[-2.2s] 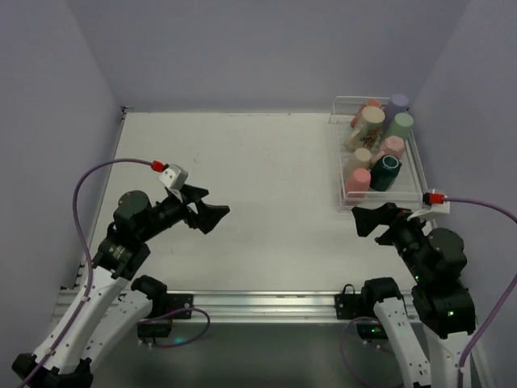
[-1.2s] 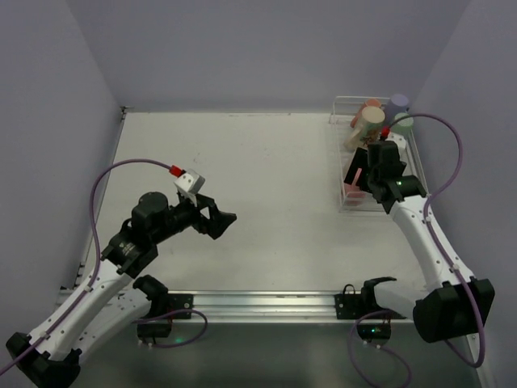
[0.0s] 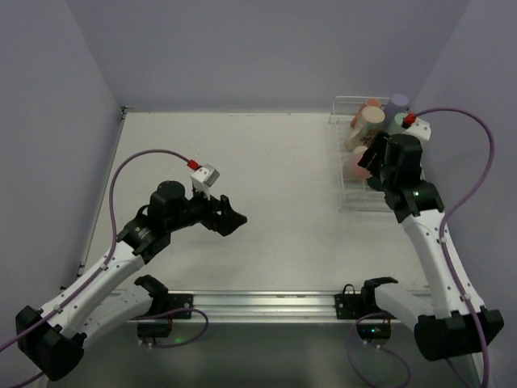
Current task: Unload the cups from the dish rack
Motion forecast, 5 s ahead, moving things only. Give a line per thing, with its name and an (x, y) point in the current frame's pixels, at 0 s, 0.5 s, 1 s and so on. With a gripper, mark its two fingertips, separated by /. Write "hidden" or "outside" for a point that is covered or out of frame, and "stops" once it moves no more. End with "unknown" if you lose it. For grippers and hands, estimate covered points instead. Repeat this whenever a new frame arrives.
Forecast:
coral plastic cup: (363, 165) (316, 171) (293, 182) (283, 186) (265, 170) (213, 147) (179, 163) (175, 160) stops
robot's left gripper: (227, 206)/(246, 218) (255, 186)/(262, 193) (267, 189)/(271, 194) (273, 189)/(274, 191) (268, 179)/(268, 179) (215, 146)/(215, 146) (189, 157)/(189, 157) (179, 159)/(187, 159) (165, 150)/(192, 148) (207, 146)/(234, 152) (219, 203)/(237, 218)
robot's right gripper: (367, 153)/(387, 162) (324, 163)/(333, 166) (306, 176)/(310, 177) (296, 185)/(298, 185) (291, 189)/(296, 191) (300, 205)/(313, 205) (301, 215)/(318, 215) (300, 217)/(318, 217) (303, 206)/(322, 206) (346, 165)/(368, 174) (374, 153)/(400, 170)

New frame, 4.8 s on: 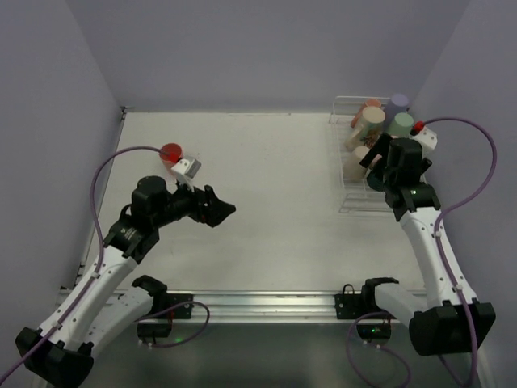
dark green mug: (385, 173) (385, 173) (385, 173) (382, 174) (391, 164) (373, 158) (358, 154) (351, 151) (351, 151) (346, 153) (336, 155)
robot's left gripper: (214, 196)/(234, 207) (229, 212)/(244, 232) (229, 213)/(246, 233) (228, 213)/(246, 232) (236, 211)/(252, 228) (292, 177)/(303, 185) (327, 160)/(339, 165) (331, 150)/(344, 155) (323, 149)/(338, 155) (335, 154)/(342, 157) (333, 161)/(333, 161)
robot's right gripper: (371, 156)/(397, 172) (383, 157)/(408, 174) (375, 157)/(400, 172) (378, 160)/(398, 172) (393, 147)/(414, 163) (379, 142)/(397, 158) (365, 143)/(377, 158) (361, 141)/(370, 156) (363, 141)/(371, 155) (356, 140)/(363, 152) (355, 143)/(360, 155)

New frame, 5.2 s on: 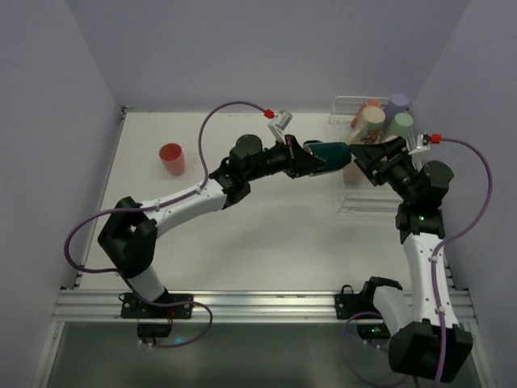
dark green mug: (328, 157) hidden (211, 153) (212, 152) stops
robot's left gripper: (324, 162)/(325, 162) (255, 130)/(256, 130) (228, 157)/(229, 157) (220, 154)/(220, 155) (218, 154)/(223, 155) (211, 146)/(231, 150) (200, 105)/(230, 107) (206, 185)/(228, 195) (210, 192)/(232, 205) (212, 193)/(233, 205) (218, 190)/(237, 203)
robot's right gripper: (351, 145)/(356, 159) (353, 160)/(368, 170) (327, 183)/(344, 190) (325, 183)/(343, 190) (321, 183)/(340, 191) (329, 169)/(350, 177) (347, 150)/(373, 162) (351, 150)/(376, 160) (347, 152)/(370, 161) (362, 150)/(370, 154) (356, 141)/(381, 152)

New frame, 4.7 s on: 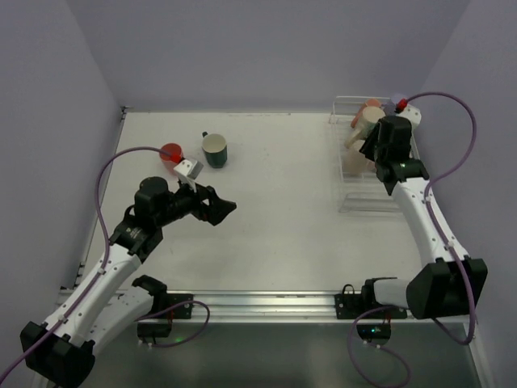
beige plastic cup: (356, 158) (355, 159) (355, 159) (359, 156) (355, 151) (332, 159) (322, 166) (317, 168) (300, 152) (277, 145) (247, 152)
robot's left gripper: (215, 192)/(235, 205) (218, 190)/(237, 203) (218, 191)/(237, 203) (218, 191)/(237, 202) (257, 183)/(270, 194) (288, 174)/(299, 182) (297, 166)/(308, 173) (304, 165)/(310, 169) (306, 166)/(306, 166) (281, 140)/(283, 141) (252, 156)/(254, 157)
robot's right gripper: (368, 143)/(378, 148) (351, 145)/(375, 154) (350, 146)/(371, 154) (355, 147)/(373, 155) (369, 138)/(385, 149) (338, 152)/(344, 160) (331, 159)/(333, 165) (325, 161)/(326, 167) (322, 160)/(323, 167) (328, 165)/(341, 172) (327, 181)/(344, 188)

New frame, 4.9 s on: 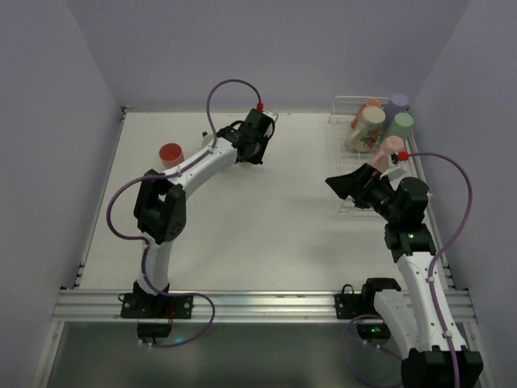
robot's left gripper: (255, 158)/(256, 159) (256, 155)/(257, 156) (254, 159)/(255, 160) (248, 155)/(256, 158) (238, 133)/(264, 141) (222, 123)/(250, 134) (205, 194)/(227, 212) (207, 197)/(230, 215) (208, 197)/(231, 214) stops
robot's right gripper: (328, 179)/(344, 186) (325, 183)/(341, 190) (323, 184)/(340, 190) (323, 184)/(340, 190) (328, 177)/(345, 183) (359, 154)/(373, 161) (382, 137)/(407, 155) (382, 139)/(407, 155) (377, 145)/(401, 157) (380, 145)/(401, 155) (381, 151)/(402, 163)

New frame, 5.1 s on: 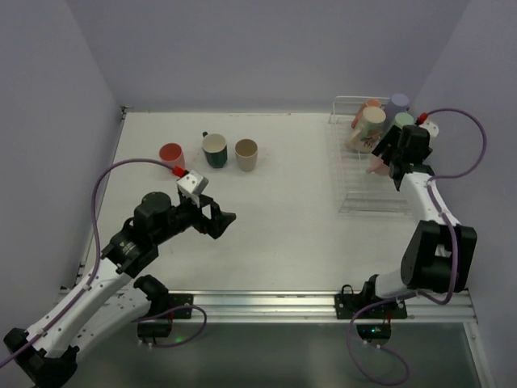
pale pink mug: (384, 159) (360, 161) (331, 178) (314, 190) (310, 188) (306, 190) (313, 181) (304, 173) (294, 166) (284, 160) (279, 160)
robot's left gripper: (213, 199)/(235, 215) (243, 193)/(258, 206) (279, 194)/(290, 201) (292, 184)/(303, 189) (299, 186)/(301, 187) (298, 186)/(298, 186) (302, 180)/(303, 181) (293, 174)/(294, 174) (300, 152)/(301, 153) (290, 157)/(291, 157) (285, 158)/(286, 159)
robot's right gripper: (381, 149)/(402, 162) (374, 138)/(390, 153) (322, 172)/(329, 180) (312, 182)/(315, 187) (309, 180)/(311, 185) (307, 181)/(309, 186) (312, 180)/(319, 187) (310, 187)/(322, 192) (317, 194)/(332, 197) (320, 207)/(337, 210) (319, 209)/(337, 212)

